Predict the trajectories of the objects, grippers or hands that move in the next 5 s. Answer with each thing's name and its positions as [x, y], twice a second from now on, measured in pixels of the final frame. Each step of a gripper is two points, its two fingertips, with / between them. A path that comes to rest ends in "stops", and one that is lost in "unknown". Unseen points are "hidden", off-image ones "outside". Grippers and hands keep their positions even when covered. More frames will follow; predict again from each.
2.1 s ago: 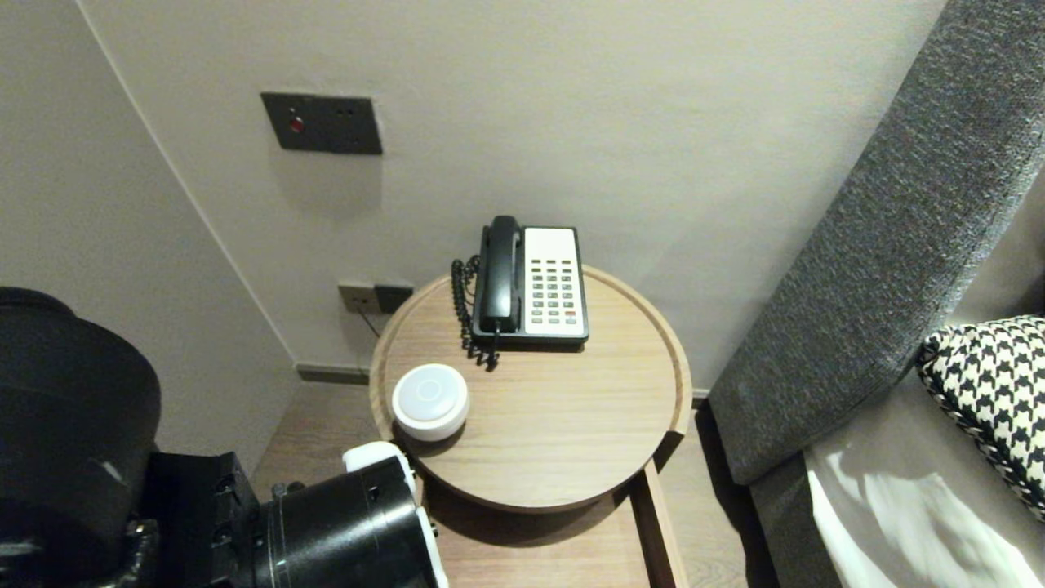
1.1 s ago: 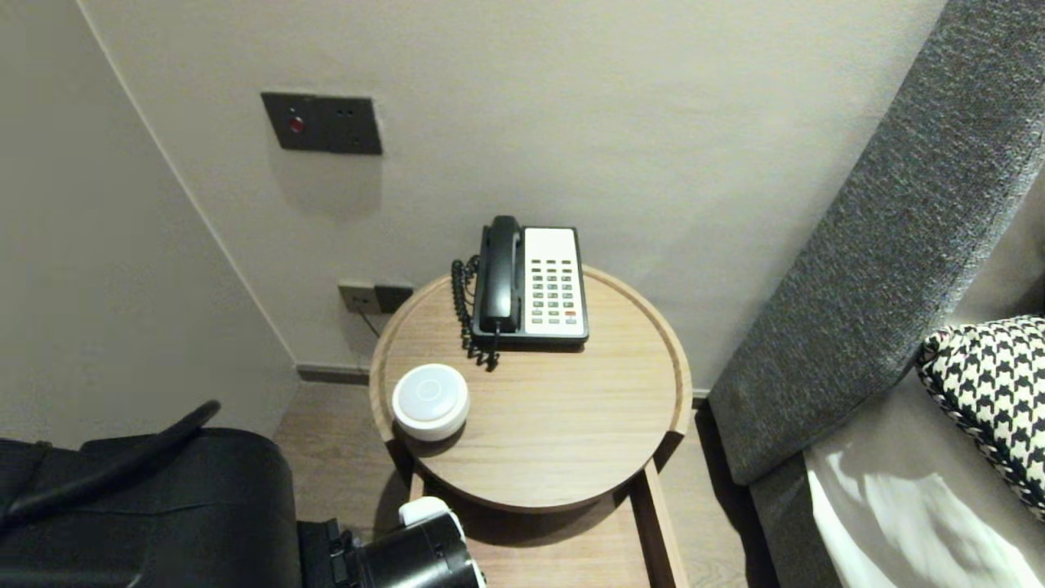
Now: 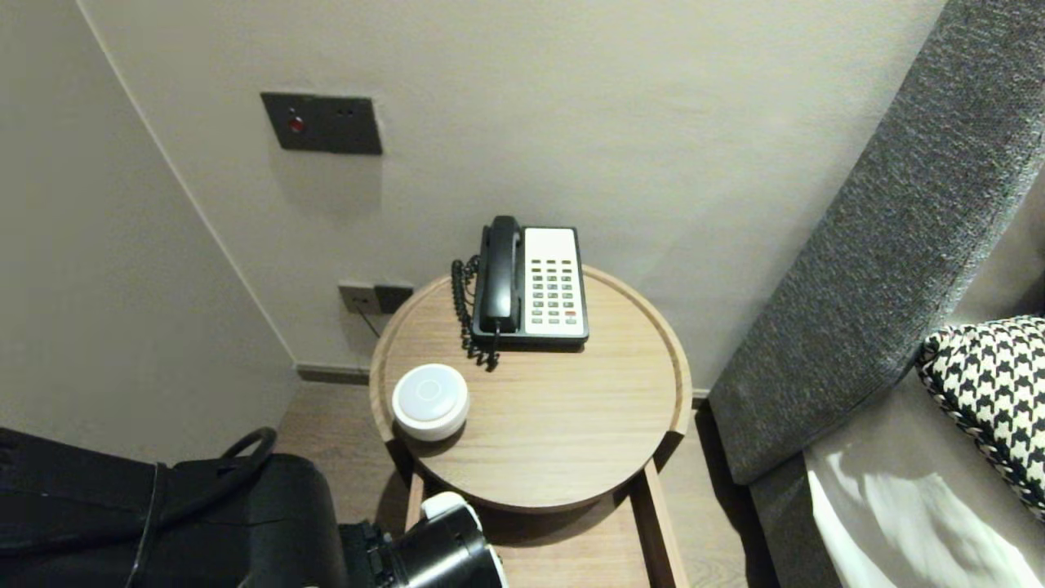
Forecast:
curved wooden drawer: [540, 560] [540, 560] [539, 549] [539, 537] [537, 521] [536, 509] [535, 493] [533, 476] [532, 467] stops
robot's left gripper: outside outside outside outside outside [415, 575]/[417, 575] [420, 543]/[422, 543] [428, 521]/[430, 521] [430, 507]/[432, 507] [414, 528]/[415, 528] [354, 584]/[356, 584]

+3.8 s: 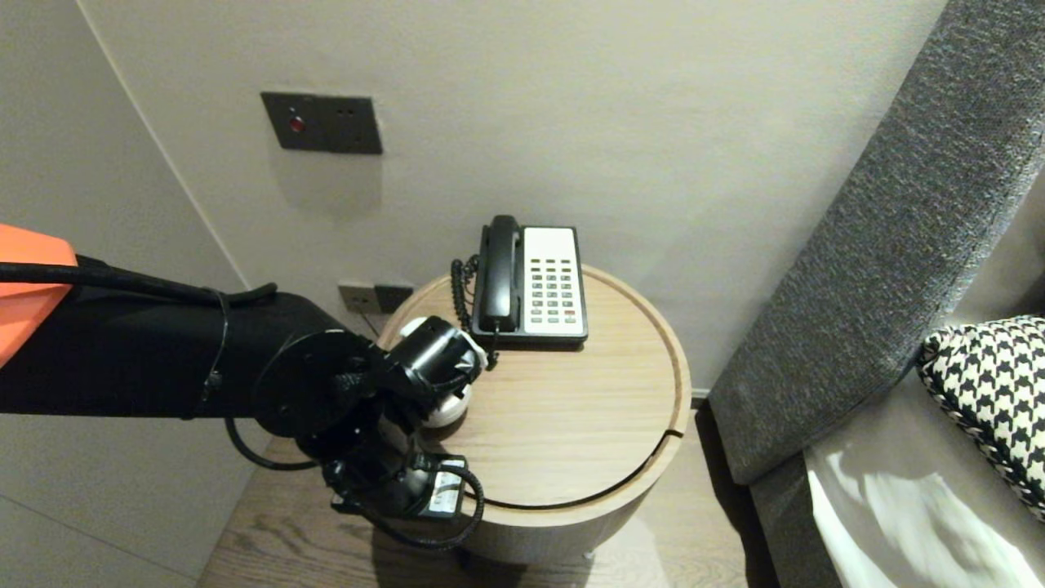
robot's left gripper: [429, 510]/[431, 511] [427, 511]/[428, 511] [382, 564]/[384, 564] [290, 575]/[292, 575] [195, 503]/[197, 503] [32, 449]/[35, 450] outside outside outside outside outside

